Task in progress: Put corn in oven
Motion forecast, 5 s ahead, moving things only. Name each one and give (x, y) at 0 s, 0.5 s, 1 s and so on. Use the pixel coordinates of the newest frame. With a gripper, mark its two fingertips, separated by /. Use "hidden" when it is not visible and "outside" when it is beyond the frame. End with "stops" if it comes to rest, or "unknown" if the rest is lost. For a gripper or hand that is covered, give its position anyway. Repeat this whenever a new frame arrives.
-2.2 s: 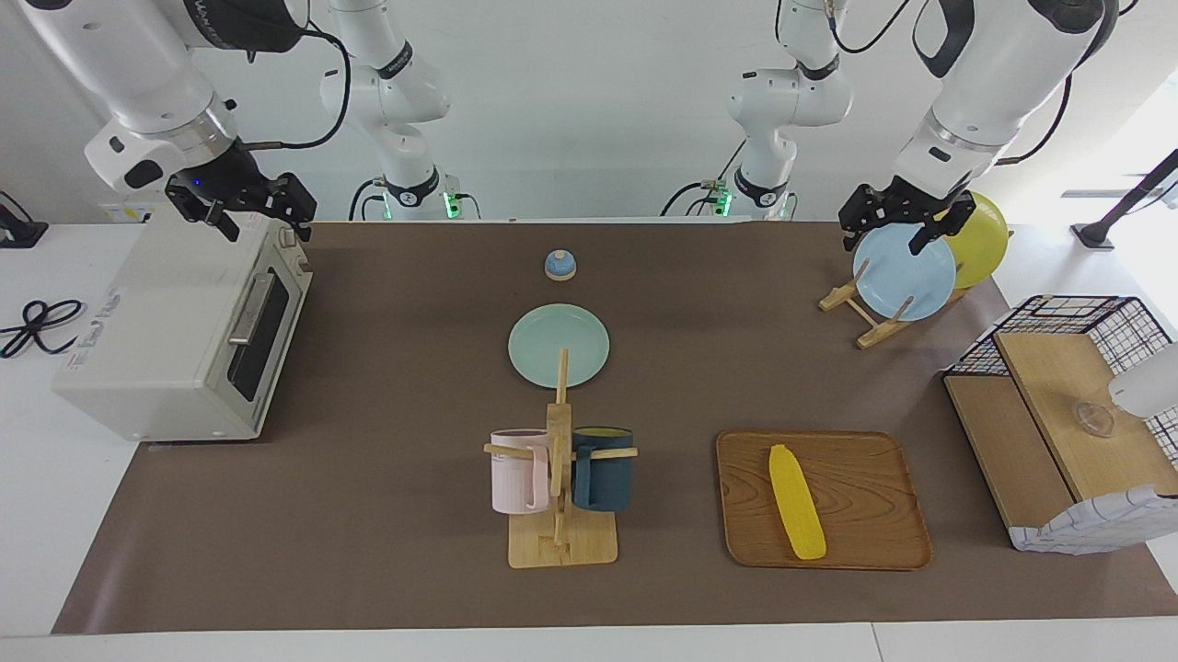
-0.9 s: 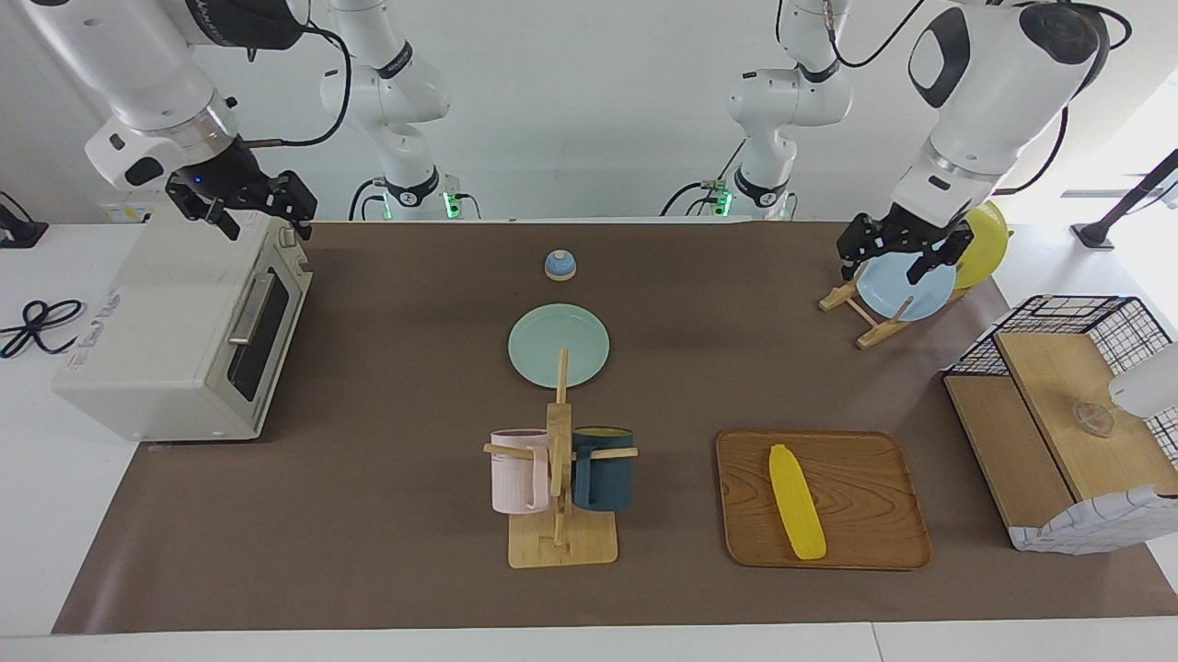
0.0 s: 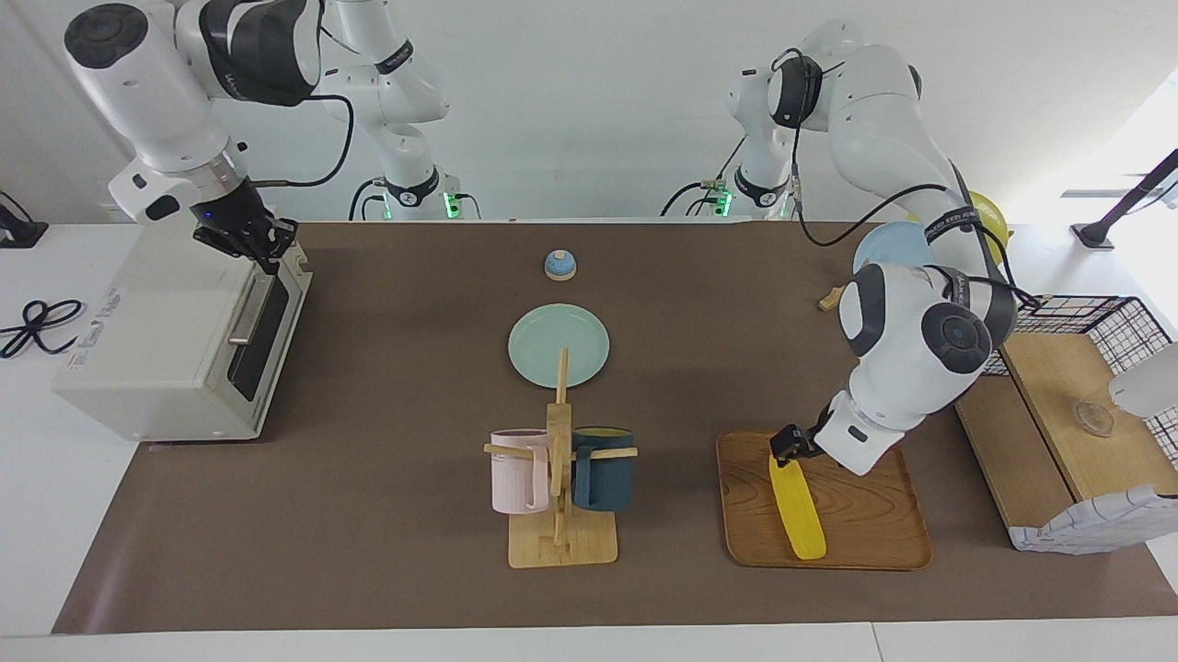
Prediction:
yellow corn cob: (797, 502) (797, 502) (797, 502) (797, 502) (799, 501) (794, 477) (750, 391) (639, 337) (588, 324) (574, 334) (564, 345)
oven door with glass window: (263, 336) (263, 336) (263, 336) (263, 336) (264, 336) (269, 337) (279, 338) (296, 344) (306, 349) (313, 355) (320, 362)
robot's left gripper: (787, 464)/(842, 463) (790, 495)/(846, 493) (786, 513)/(841, 510) (784, 524)/(838, 521) (789, 529)/(821, 527) (793, 515)/(825, 510) (712, 393)/(744, 389) (597, 332)/(627, 332) (557, 337)/(586, 340) (545, 357)/(573, 360) (545, 358)/(573, 362)
robot's right gripper: (272, 270)/(272, 270) (265, 284)/(265, 284) (253, 296)/(253, 296) (246, 301)/(247, 301) (250, 301)/(250, 302) (264, 303)/(264, 303) (302, 313)/(302, 313) (339, 335)/(340, 335) (355, 349)/(355, 349) (366, 359)/(367, 359) (375, 374)/(376, 374)

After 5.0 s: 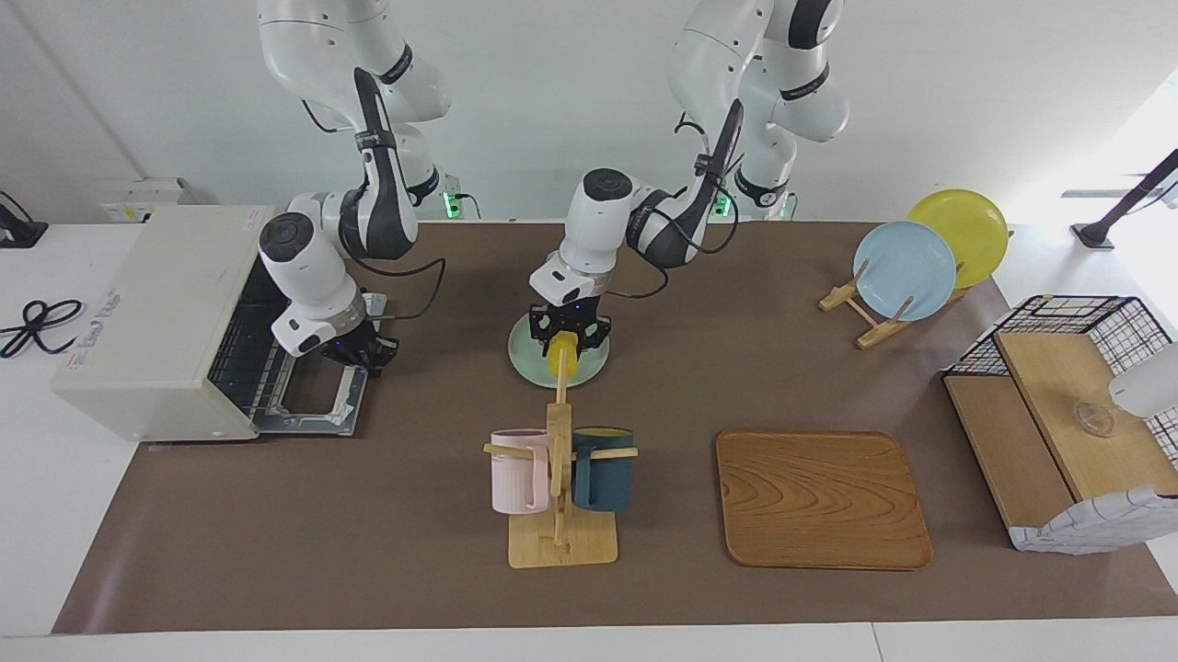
yellow corn cob: (563, 346) (560, 346) (556, 345) (558, 344) (558, 344) (558, 344) (558, 344) (558, 344) (535, 339) (489, 331) (386, 328)
pale green plate: (558, 346) (558, 346) (558, 346) (558, 346) (558, 346) (558, 346) (558, 346) (557, 345) (531, 340) (481, 333) (395, 330)
robot's left gripper: (545, 358)/(573, 362) (540, 356)/(579, 362) (547, 349)/(596, 354) (606, 318)/(658, 322) (732, 305)/(788, 307) (832, 292)/(891, 293) (860, 268)/(920, 267) (856, 224)/(918, 223) (852, 245)/(913, 244) (856, 247)/(918, 246) (860, 251)/(923, 250)
robot's right gripper: (375, 374)/(376, 374) (387, 378)/(388, 378) (384, 345)/(407, 345) (420, 299)/(475, 296) (524, 281)/(577, 284) (584, 318)/(633, 321) (599, 332)/(627, 333) (595, 339)/(614, 339) (583, 338)/(584, 338) (533, 329)/(534, 329) (444, 323)/(445, 323)

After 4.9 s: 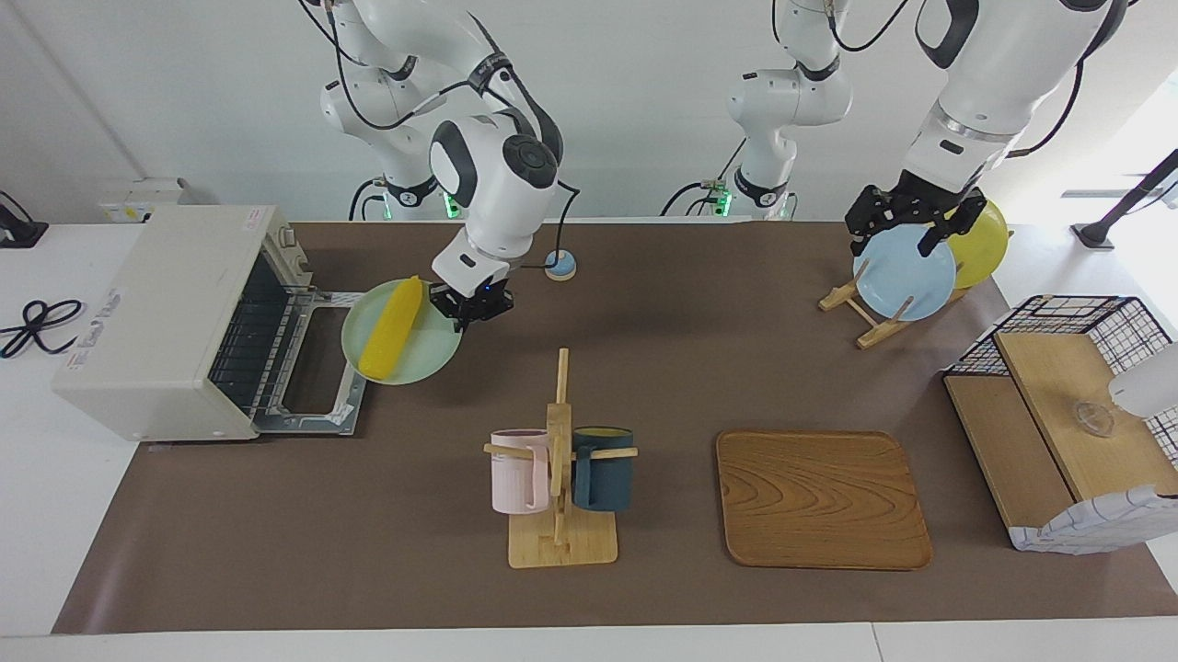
yellow corn cob: (390, 329) (331, 327) (296, 342) (286, 343) (264, 342) stops
pale green plate: (401, 331) (331, 326) (298, 340) (286, 341) (269, 339) stops
robot's right gripper: (450, 326)/(451, 326) (376, 327)/(378, 327) (350, 341)/(351, 341) (346, 338)/(348, 338) (317, 336)/(319, 336) (306, 334)/(308, 334) (286, 331)/(321, 333) (288, 332)/(323, 334) (322, 335)/(338, 335) (386, 338)/(387, 338) (398, 336)/(398, 336)

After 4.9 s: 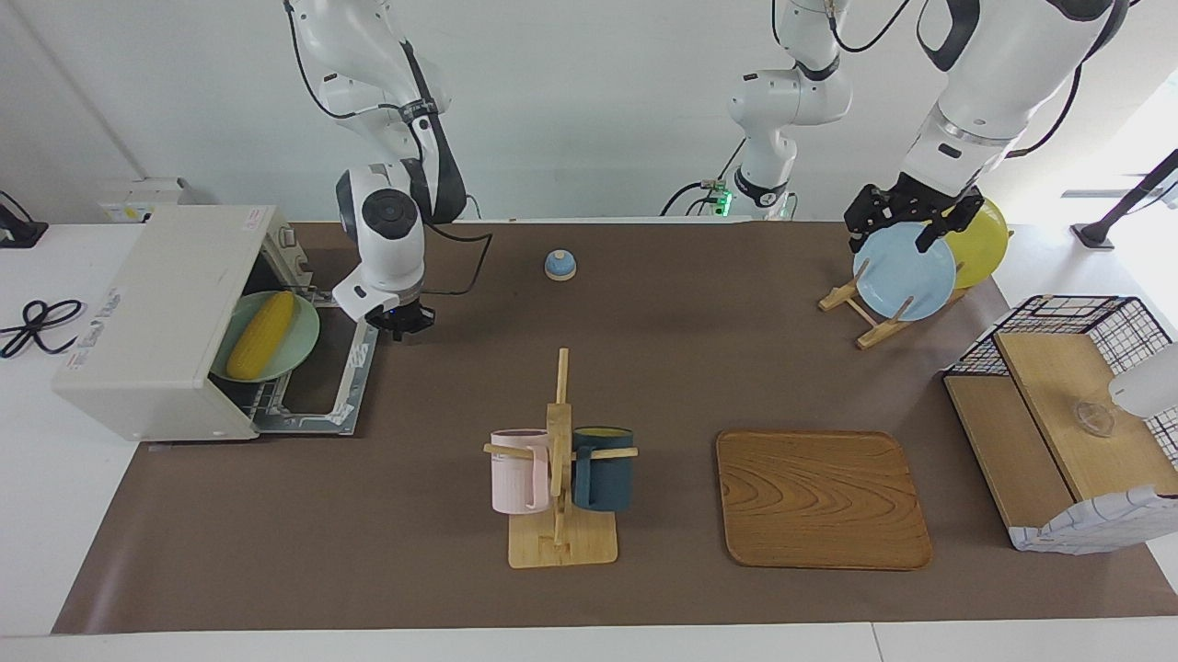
yellow corn cob: (261, 336) (261, 336) (261, 336) (259, 335) (245, 331) (234, 327) hidden hidden hidden hidden hidden
pale green plate: (265, 336) (265, 336) (264, 336) (262, 335) (249, 331) (237, 329) hidden hidden hidden hidden hidden
oven door with glass window: (320, 362) (320, 362) (320, 362) (319, 359) (307, 350) (285, 339) (266, 336) stops
robot's right gripper: (397, 338)/(397, 338) (393, 330)/(393, 330) (385, 326)/(385, 326) (383, 323)/(383, 323) (355, 303)/(355, 303) (316, 281)/(316, 281) (275, 270)/(276, 270) (258, 267)/(258, 267) (243, 272)/(243, 272) (272, 247)/(273, 247) (283, 227)/(305, 225)

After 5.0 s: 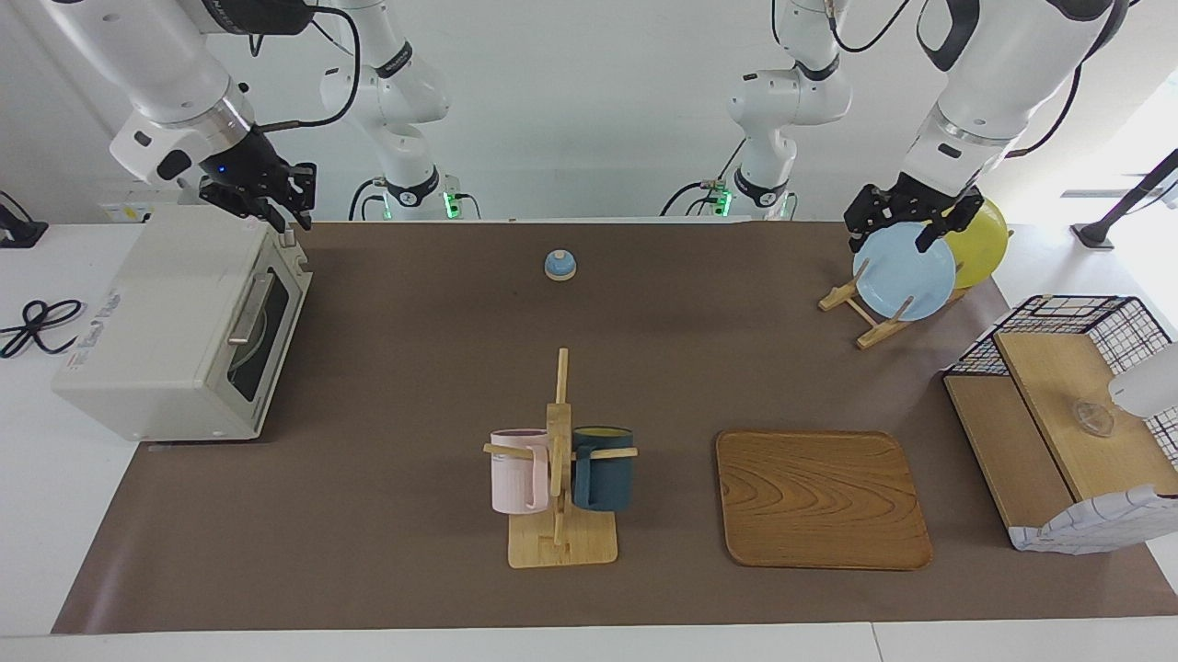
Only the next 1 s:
robot's right gripper: (282, 228)/(306, 225) (260, 227)/(327, 220) (258, 224)/(326, 220)

